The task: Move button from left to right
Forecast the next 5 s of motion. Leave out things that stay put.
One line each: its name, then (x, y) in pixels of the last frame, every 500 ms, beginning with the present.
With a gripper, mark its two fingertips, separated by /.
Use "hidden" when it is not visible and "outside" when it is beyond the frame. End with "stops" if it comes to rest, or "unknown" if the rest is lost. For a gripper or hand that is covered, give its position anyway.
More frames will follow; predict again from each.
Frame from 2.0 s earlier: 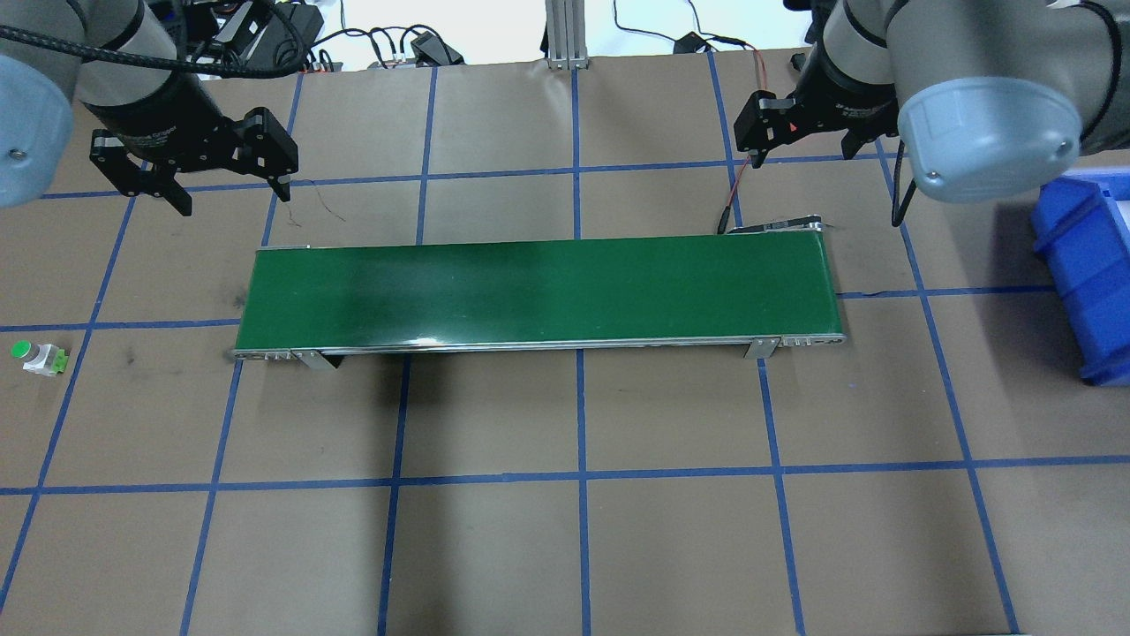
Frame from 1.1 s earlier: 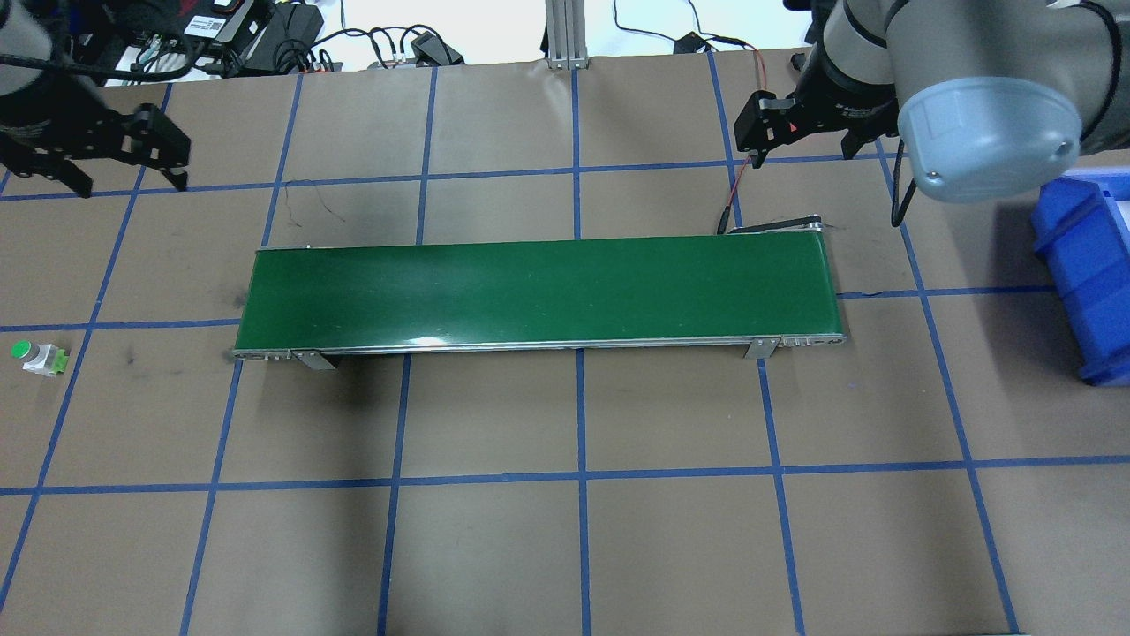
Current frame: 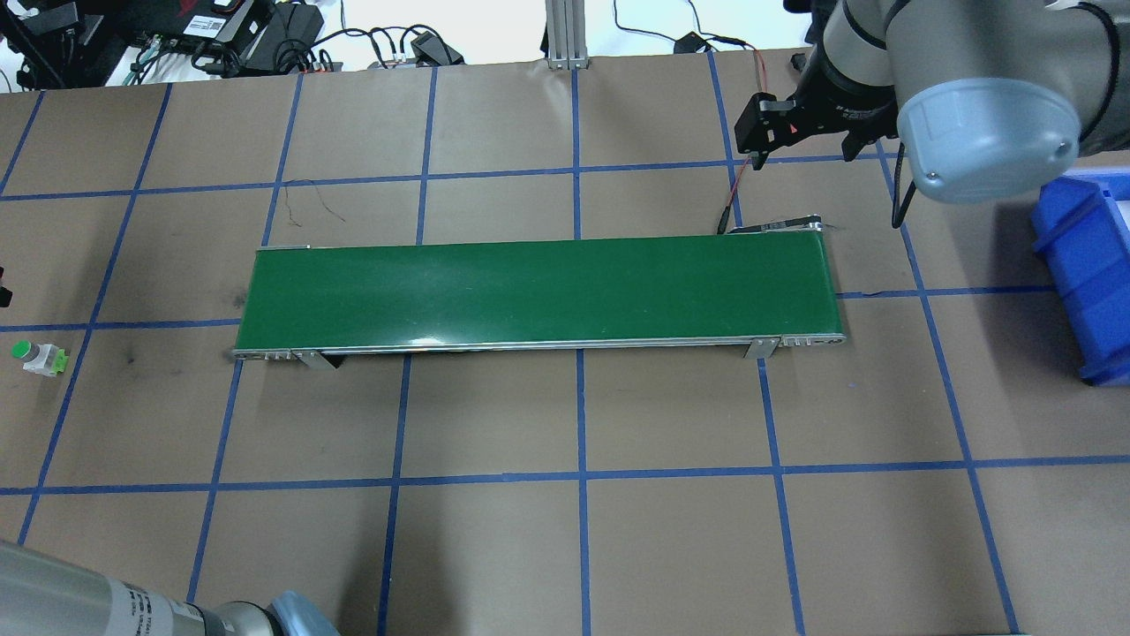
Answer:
green push button with white body: (41, 359) (41, 359) (41, 359) (41, 359) (41, 359) (41, 359) (41, 359) (41, 359) (34, 358) (19, 331) (73, 263)
robot's left gripper: outside outside/(36, 334) outside/(56, 342) (2, 352)/(62, 345) (9, 355)/(64, 348) (10, 355)/(64, 349) (15, 357)/(64, 352) (47, 360)/(47, 360) (38, 362)/(38, 362) (10, 342)/(10, 342) (88, 260)/(88, 260)

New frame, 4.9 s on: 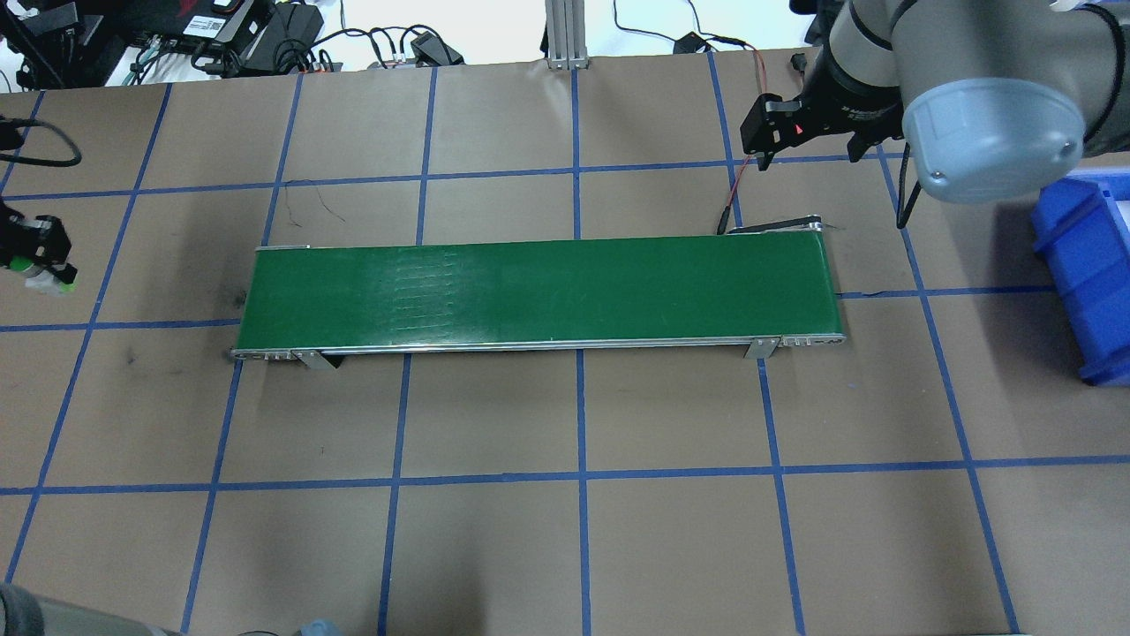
green push button with white body: (41, 274) (171, 230) (226, 253) (251, 267) (266, 271) (308, 272) (354, 270) (398, 269) (443, 268) (487, 266) (532, 264)
robot's left gripper: (52, 279)/(52, 279) (181, 232)/(181, 232) (237, 257)/(237, 257) (251, 268)/(267, 269) (230, 267)/(291, 270) (236, 268)/(303, 267) (214, 279)/(293, 270) (188, 235)/(273, 224) (183, 223)/(268, 212) (179, 226)/(264, 215) (171, 224)/(257, 214)
robot's right gripper: (764, 162)/(849, 155) (766, 162)/(851, 155) (768, 162)/(853, 155) (767, 162)/(852, 155) (767, 162)/(852, 155) (767, 162)/(852, 156) (763, 162)/(848, 156) (719, 165)/(797, 166) (669, 177)/(740, 188) (611, 203)/(678, 218) (591, 217)/(654, 234)

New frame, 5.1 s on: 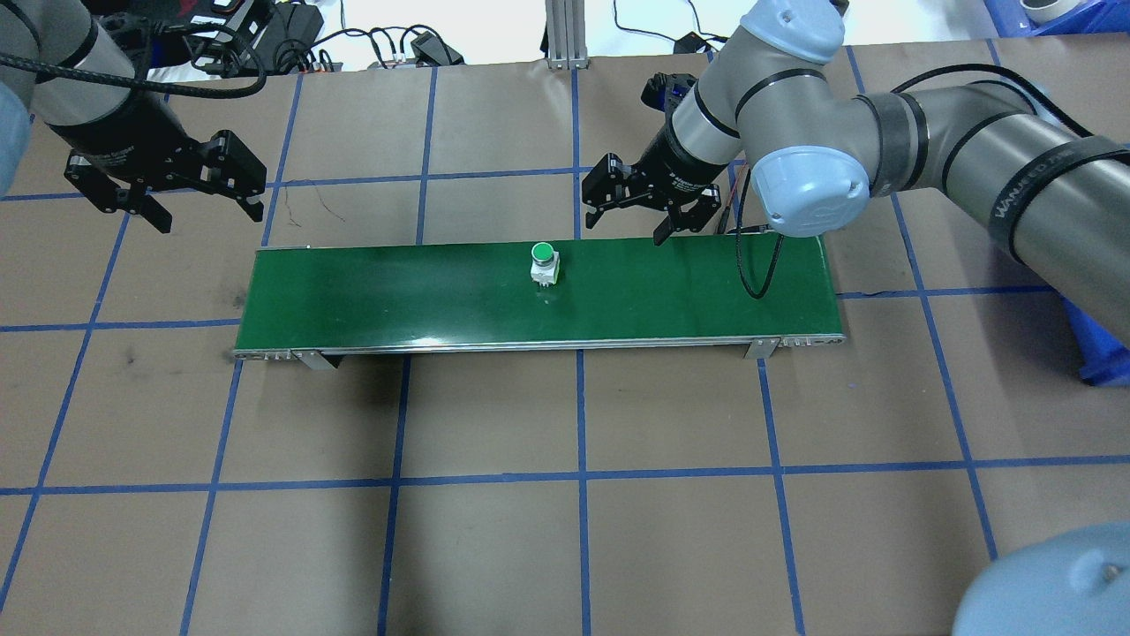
green push button with white body: (544, 263) (591, 261) (638, 260) (672, 257) (731, 227) (877, 176) (1095, 150) hidden hidden hidden hidden
robot's left gripper: (170, 225)/(257, 214) (170, 224)/(256, 214) (171, 224)/(257, 213) (170, 222)/(256, 212) (169, 222)/(255, 211) (167, 224)/(254, 214) (166, 225)/(253, 214) (166, 224)/(253, 214) (164, 222)/(252, 212) (170, 222)/(256, 210) (203, 218)/(287, 210)
robot's right gripper: (590, 221)/(653, 239) (589, 230)/(652, 250) (626, 258)/(634, 261) (660, 274)/(660, 274) (709, 241)/(709, 241) (860, 189)/(860, 189) (1075, 165)/(1075, 165) outside outside outside outside

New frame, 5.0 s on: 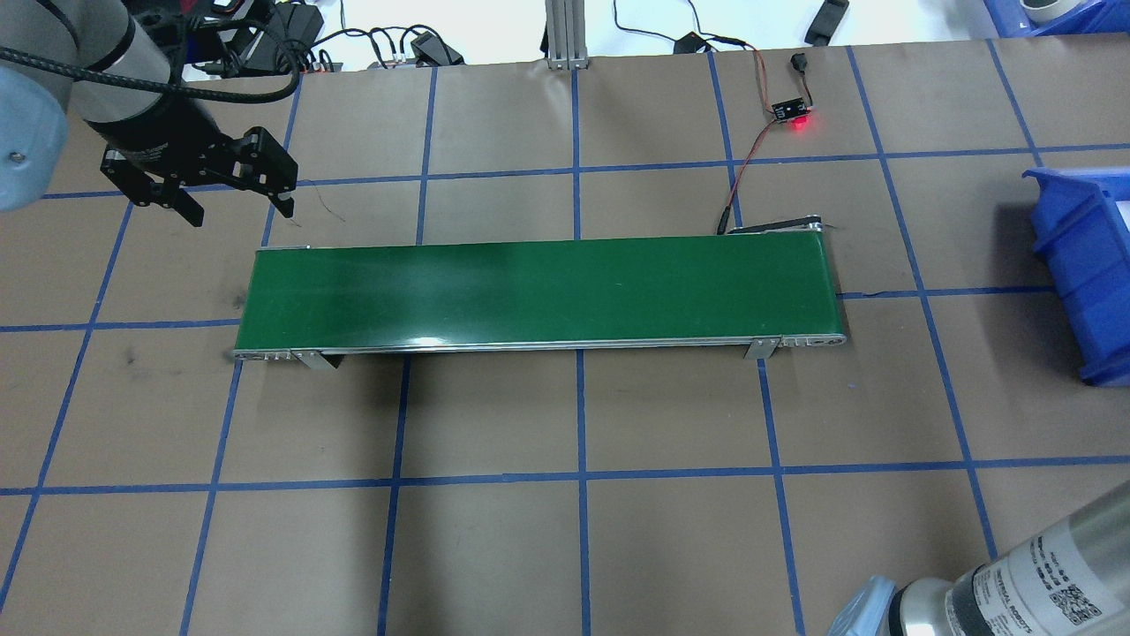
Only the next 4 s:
robot's left gripper: (203, 218)/(287, 210) (244, 212)/(327, 208) stops
robot's right gripper: outside outside outside outside outside (1106, 171)/outside (904, 125)/(996, 124) (732, 131)/(824, 131) (719, 138)/(811, 138)

